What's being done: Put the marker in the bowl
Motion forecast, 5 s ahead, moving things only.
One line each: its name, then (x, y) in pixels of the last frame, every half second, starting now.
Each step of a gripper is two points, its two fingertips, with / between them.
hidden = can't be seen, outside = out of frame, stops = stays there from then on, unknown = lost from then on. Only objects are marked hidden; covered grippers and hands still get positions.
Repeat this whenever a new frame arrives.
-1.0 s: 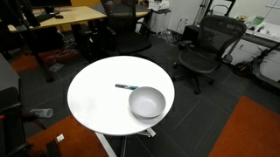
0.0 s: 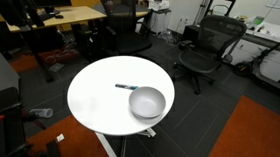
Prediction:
gripper: (37, 37)/(41, 26) (56, 38)/(62, 26) (78, 47)/(83, 35) (102, 65)/(106, 52) (119, 73)/(122, 61) (120, 74)/(122, 63) (118, 79)/(121, 68) (121, 85)/(123, 74) (125, 87)/(127, 76) (128, 89)/(130, 78) (129, 91)/(131, 81)

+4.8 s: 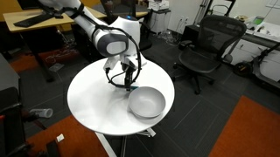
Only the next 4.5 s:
marker with teal cap: (127, 87) (127, 87) (128, 85) (131, 76) (137, 71) (143, 77) (145, 88) (147, 103) (148, 105) (148, 105)
gripper: (129, 90)/(131, 80) (130, 90)/(131, 84) (131, 88)/(132, 86) (135, 79)/(135, 77) (142, 72)/(142, 70) (147, 79)/(148, 77) (150, 90)/(151, 87) (150, 97)/(151, 92) (149, 99)/(153, 86) (149, 98)/(153, 84)

